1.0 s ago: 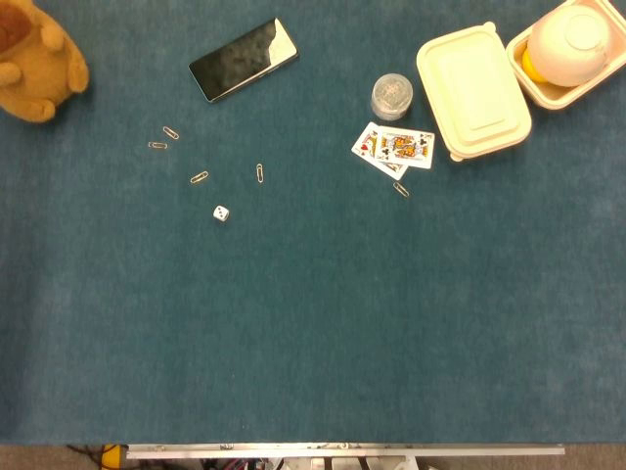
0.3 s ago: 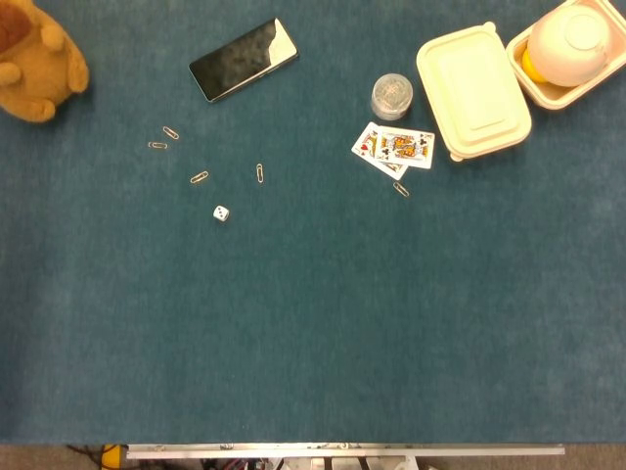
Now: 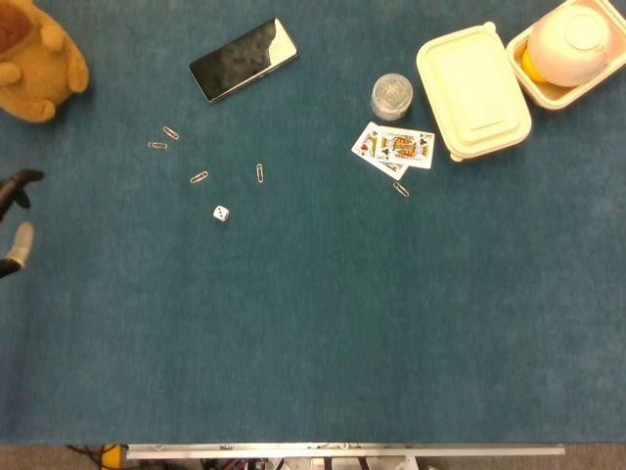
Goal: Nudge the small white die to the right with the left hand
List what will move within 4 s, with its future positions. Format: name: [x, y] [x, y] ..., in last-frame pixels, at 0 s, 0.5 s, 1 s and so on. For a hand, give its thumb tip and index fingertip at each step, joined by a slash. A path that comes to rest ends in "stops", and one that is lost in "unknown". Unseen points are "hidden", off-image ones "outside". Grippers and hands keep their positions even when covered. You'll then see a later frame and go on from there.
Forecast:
small white die: [221, 213] [221, 213] [221, 213] [221, 213] [221, 213] [225, 215] [234, 213] stops
white robot hand: [27, 225]/[42, 175] [100, 228]/[127, 192] [149, 237]/[177, 206] [164, 238]/[191, 209] [177, 240]/[204, 212] [189, 245]/[216, 216] [201, 247]/[228, 217] [198, 239]/[226, 209] [164, 216]/[191, 181]

